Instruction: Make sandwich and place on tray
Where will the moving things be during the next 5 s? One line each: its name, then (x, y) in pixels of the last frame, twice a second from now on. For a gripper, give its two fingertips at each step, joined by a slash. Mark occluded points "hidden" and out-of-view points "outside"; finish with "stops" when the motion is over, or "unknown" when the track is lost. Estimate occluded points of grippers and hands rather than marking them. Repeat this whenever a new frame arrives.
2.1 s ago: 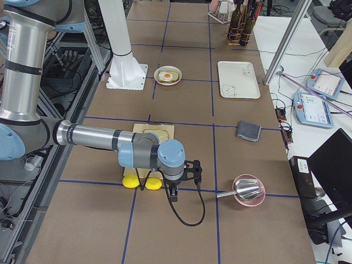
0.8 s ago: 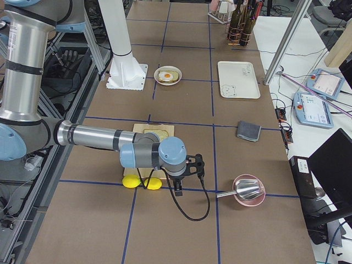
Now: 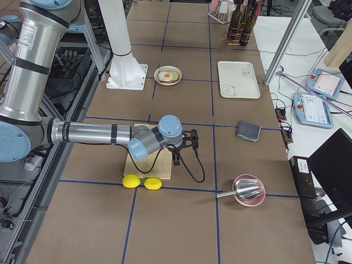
top bread slice: (156, 136) (156, 136) (156, 136) (156, 136) (156, 136) (156, 136) (156, 136) (156, 136) (157, 134) (159, 124) (161, 115)
robot's right gripper: (176, 144)/(178, 161) (168, 138)/(168, 154) (163, 138)/(163, 152) (159, 139)/(160, 150) (157, 142)/(158, 152) (157, 142)/(158, 150) (157, 140)/(158, 148) (157, 141)/(157, 147) (157, 143)/(157, 143) (157, 137)/(157, 137) (162, 117)/(162, 117)

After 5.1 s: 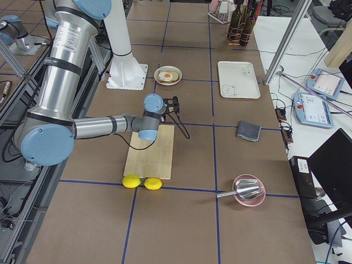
top bread slice: (162, 112) (170, 83) (171, 70) (168, 69) (167, 71) stops
robot's left gripper: outside outside outside outside outside outside outside outside outside outside outside/(196, 2)
robot's right gripper: (165, 111)/(165, 111) (176, 82)/(176, 82) (171, 63)/(171, 63) (168, 67)/(168, 67) (168, 71)/(168, 71) (167, 73)/(167, 73) (167, 71)/(167, 77) (174, 73)/(175, 85) (186, 85)/(189, 96) (192, 118)/(198, 131) (182, 151)/(187, 168)

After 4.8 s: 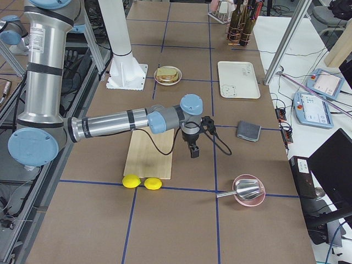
top bread slice: (167, 72) (167, 72) (167, 72) (167, 72) (167, 72) (167, 72) (167, 72) (167, 72) (167, 72) (168, 70) (175, 67)
white plate with egg toast: (168, 75) (168, 75) (168, 75) (168, 75) (168, 75) (168, 75) (168, 75) (168, 75) (168, 75) (168, 75) (175, 72)
robot's left gripper: outside (198, 10)/(194, 12) (191, 31)/(188, 32) (179, 50)/(178, 51) (176, 58)/(176, 59) (173, 64)/(173, 65) (171, 67)/(170, 68) (170, 68)/(169, 69) (169, 69)/(169, 69) (169, 69)/(169, 69) (172, 67)/(172, 67)
robot's right gripper: (186, 142)/(192, 157) (176, 162)/(178, 180) (174, 160)/(176, 179) stops

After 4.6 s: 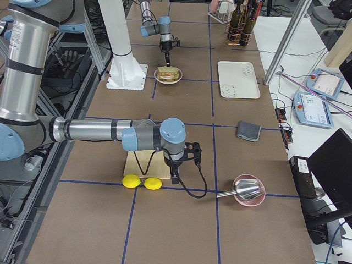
top bread slice: (168, 70) (176, 67) (188, 65) (208, 66) (228, 66) (236, 69) (238, 71) stops
white plate with egg toast: (168, 75) (176, 71) (188, 70) (208, 70) (228, 71) (236, 74) (239, 76) stops
robot's left gripper: (169, 69)/(169, 69) (174, 67)/(174, 67) (188, 60)/(188, 60) (209, 61)/(209, 61) (227, 62)/(227, 63) (235, 65)/(235, 65) (236, 65)/(237, 66) (236, 62)/(238, 66) (223, 49)/(223, 52) (206, 27)/(204, 30) (204, 10)/(200, 15)

